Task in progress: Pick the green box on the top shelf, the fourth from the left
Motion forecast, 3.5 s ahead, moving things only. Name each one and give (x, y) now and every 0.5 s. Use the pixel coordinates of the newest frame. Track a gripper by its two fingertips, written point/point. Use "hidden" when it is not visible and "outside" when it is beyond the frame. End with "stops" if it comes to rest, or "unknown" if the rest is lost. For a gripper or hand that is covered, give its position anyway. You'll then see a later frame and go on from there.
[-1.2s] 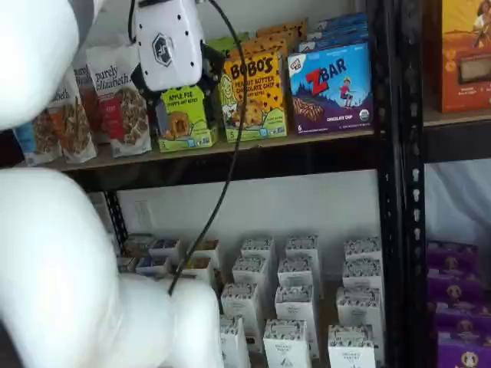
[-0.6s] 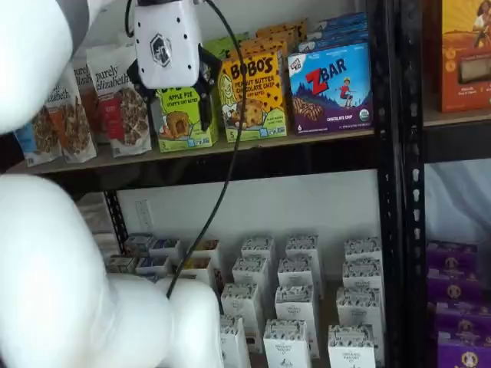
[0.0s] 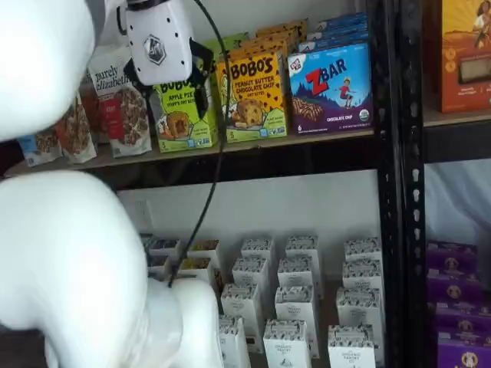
white gripper with black fingers: (152, 125)/(202, 118) (152, 110)/(197, 103) (150, 104)/(193, 96) (148, 100)/(191, 91) (149, 97)/(192, 89) (149, 94)/(191, 87) (148, 90)/(190, 83) (148, 87)/(188, 79)

